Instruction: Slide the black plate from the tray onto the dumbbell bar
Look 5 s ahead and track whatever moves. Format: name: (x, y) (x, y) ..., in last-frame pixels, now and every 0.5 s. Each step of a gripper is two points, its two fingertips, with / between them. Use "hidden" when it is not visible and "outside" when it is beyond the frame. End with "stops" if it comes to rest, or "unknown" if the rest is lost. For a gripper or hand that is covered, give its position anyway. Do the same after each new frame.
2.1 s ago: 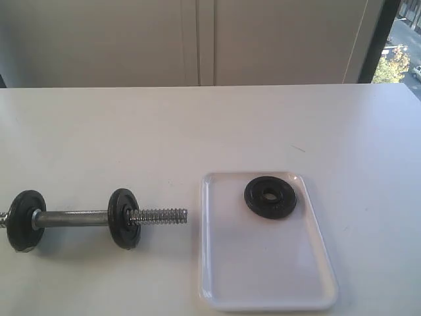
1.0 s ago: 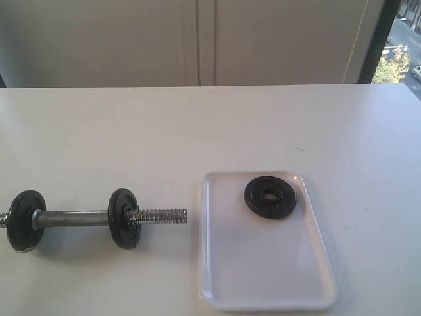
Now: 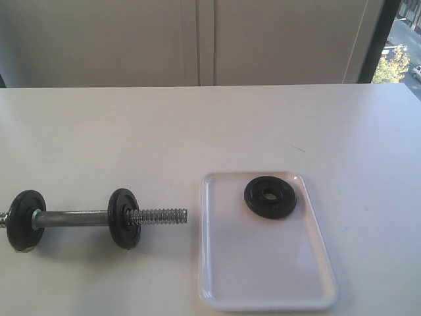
robot's left gripper: outside (3, 138)/(5, 140) (60, 197)/(59, 200) (65, 190)/(60, 212) (74, 183)/(63, 226) (87, 178)/(79, 221) (102, 194)/(95, 241) (106, 202)/(100, 247) (109, 200)/(105, 243) (109, 208)/(106, 242) (111, 212)/(111, 232)

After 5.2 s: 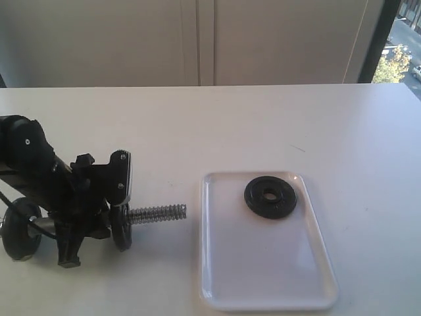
black weight plate: (270, 197) (270, 197) (270, 197) (270, 197) (270, 197) (270, 197) (269, 197) (243, 212) (227, 204) (215, 189) (200, 185)
robot's left gripper: (108, 214)/(107, 234) (106, 205)/(107, 226) stops
robot's right gripper: outside (387, 179)/(387, 179) (278, 165)/(305, 153) (243, 190)/(292, 165) (240, 199)/(286, 176) (242, 207)/(288, 188) (241, 211)/(287, 193) (229, 215)/(270, 200) (198, 162)/(225, 179) (191, 153)/(213, 177) (175, 159)/(197, 185)

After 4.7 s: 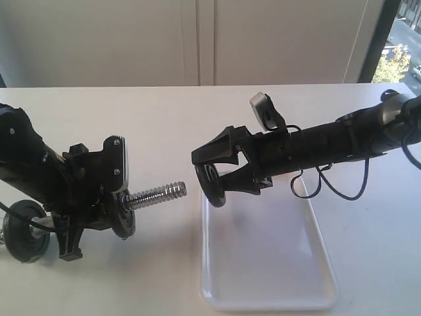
black weight plate: (210, 183) (194, 186) (191, 183) (188, 185) (184, 188) (174, 192) (160, 200) (148, 208) (146, 211) (149, 197) (145, 200)
robot's left gripper: (107, 205)/(109, 226) (108, 205)/(109, 225) (109, 204)/(111, 224) (111, 202)/(114, 222) (112, 203)/(115, 223) (113, 203)/(116, 223) (114, 203)/(117, 223) (111, 209)/(113, 230) (110, 210)/(112, 230) (114, 203)/(119, 222) (115, 203)/(119, 223)
robot's right gripper: (191, 159)/(212, 184) (172, 161)/(194, 186) (171, 160)/(194, 185) (168, 158)/(192, 182) (167, 166)/(190, 191) (152, 166)/(177, 190) (137, 176)/(163, 199) (117, 189)/(148, 210) (117, 192)/(150, 212) (130, 183)/(159, 205) (148, 171)/(169, 194)

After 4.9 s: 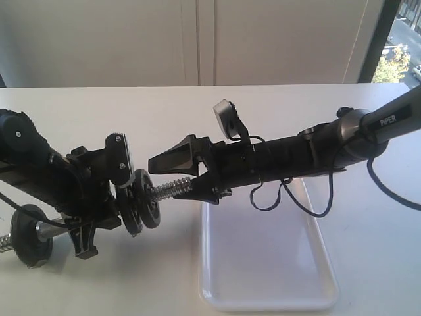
black weight plate: (146, 199) (139, 203) (145, 200) (143, 200) (142, 200) (142, 207) (146, 213) (149, 208) (149, 204) stops
dumbbell with threaded chrome bar: (80, 219) (80, 221) (86, 219) (85, 220) (83, 221) (82, 228) (86, 231) (88, 228) (89, 221) (89, 217) (89, 217)
robot's left gripper: (115, 203)/(119, 222) (114, 205)/(118, 225) (118, 203)/(123, 223) (115, 203)/(120, 222) (115, 202)/(122, 220) (116, 212)/(122, 230) (119, 215)/(125, 233) (122, 215)/(128, 233) (123, 209)/(131, 231) (122, 204)/(134, 232) (122, 204)/(134, 232)
robot's right gripper: (146, 169)/(169, 194) (161, 192)/(171, 199) (170, 183)/(180, 193) (188, 155)/(209, 181) (228, 157)/(238, 171) (233, 163)/(233, 163) (233, 163)/(234, 163) (234, 162)/(234, 162) (234, 128)/(234, 128) (236, 81)/(236, 81) (286, 34)/(286, 34)

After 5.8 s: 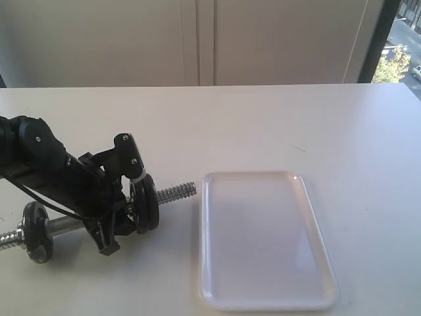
robot's left gripper: (122, 203)/(134, 232) (121, 200)/(136, 236) (120, 201)/(133, 240) (118, 205)/(129, 245) (118, 205)/(129, 244) (118, 205)/(129, 245) (117, 202)/(128, 242) (118, 199)/(129, 239) (111, 189)/(124, 228) (96, 181)/(107, 221) outside

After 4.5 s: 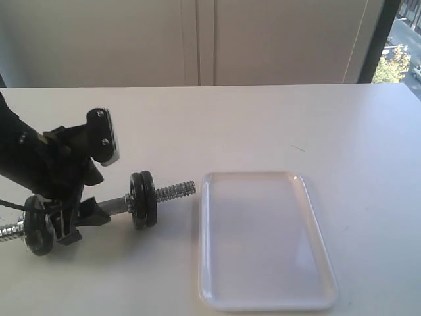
robot's left gripper: (96, 181)/(107, 221) outside outside outside outside outside outside outside outside outside outside

